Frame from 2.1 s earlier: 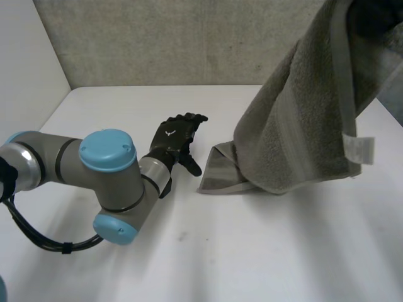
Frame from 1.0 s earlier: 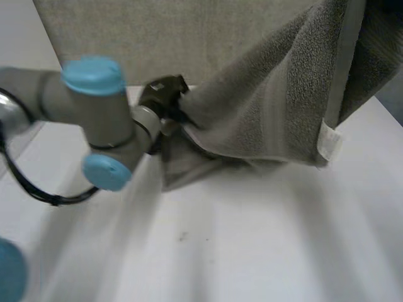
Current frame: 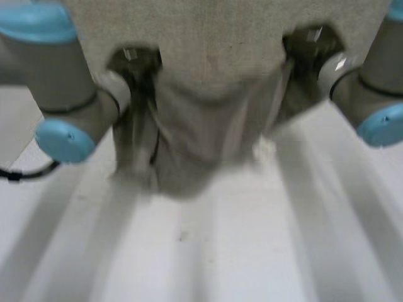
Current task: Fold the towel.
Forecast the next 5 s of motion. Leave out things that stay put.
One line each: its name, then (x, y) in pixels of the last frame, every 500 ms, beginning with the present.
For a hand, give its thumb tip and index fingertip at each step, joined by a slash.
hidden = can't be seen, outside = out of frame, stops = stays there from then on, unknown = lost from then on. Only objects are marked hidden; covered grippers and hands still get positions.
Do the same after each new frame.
gray towel: (205, 129) (210, 148) (215, 167) (217, 174) (217, 174) (217, 174) (217, 173) (221, 171) (224, 171) (210, 173) (205, 130)
left robot hand: (150, 99)/(157, 75) (166, 138)/(176, 102) (182, 176)/(195, 128) (161, 183)/(175, 129) (124, 175)/(139, 119) (122, 189)/(140, 138) (124, 191)/(142, 141) (130, 190)/(143, 152) (124, 172)/(132, 154) (107, 136)/(115, 117) (101, 113)/(110, 93)
right robot hand: (300, 77)/(289, 57) (305, 106)/(295, 76) (310, 134)/(300, 96) (298, 167)/(286, 121) (277, 199)/(262, 152) (268, 210)/(255, 183) (280, 187)/(270, 167) (327, 145)/(319, 125) (350, 131)/(340, 115) (359, 109)/(343, 96) (347, 91)/(332, 77)

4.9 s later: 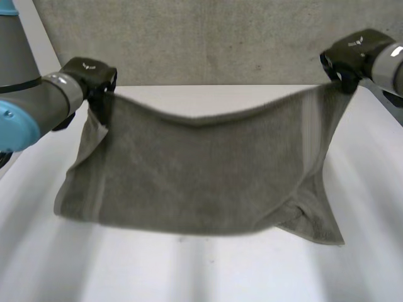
gray towel: (201, 171) (212, 34) (205, 132) (208, 133) (211, 133) (215, 142) (220, 178) (218, 163) (216, 164) (215, 165) (219, 165)
left robot hand: (101, 113)/(110, 93) outside (128, 169)/(138, 151) (125, 174)/(132, 156) (115, 176)/(123, 157) (84, 173)/(98, 154) (71, 203)/(93, 179) (102, 154)/(112, 137) (108, 149)/(119, 112) (102, 164)/(113, 111) (102, 174)/(113, 118)
right robot hand: (347, 91)/(332, 77) outside (307, 148)/(290, 126) (332, 145)/(320, 127) (354, 144)/(345, 129) (369, 161)/(354, 144) (386, 197)/(365, 180) (340, 142)/(330, 130) (327, 125)/(316, 88) (328, 172)/(312, 127) (341, 183)/(329, 157)

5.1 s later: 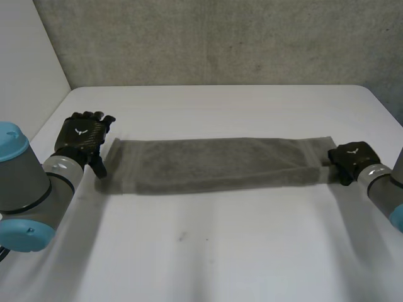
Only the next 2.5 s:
gray towel: (220, 165) (272, 174) (226, 175) (222, 178) (218, 182) (215, 185)
left robot hand: (103, 176)/(113, 120) (102, 179)/(113, 123) (103, 182)/(113, 126) (107, 182)/(118, 126) (114, 176)/(126, 119) (118, 173)/(131, 115)
right robot hand: (344, 182)/(333, 162) outside (203, 207)/(184, 180) (279, 200)/(260, 153) (248, 181)/(231, 147) (230, 170)/(214, 144)

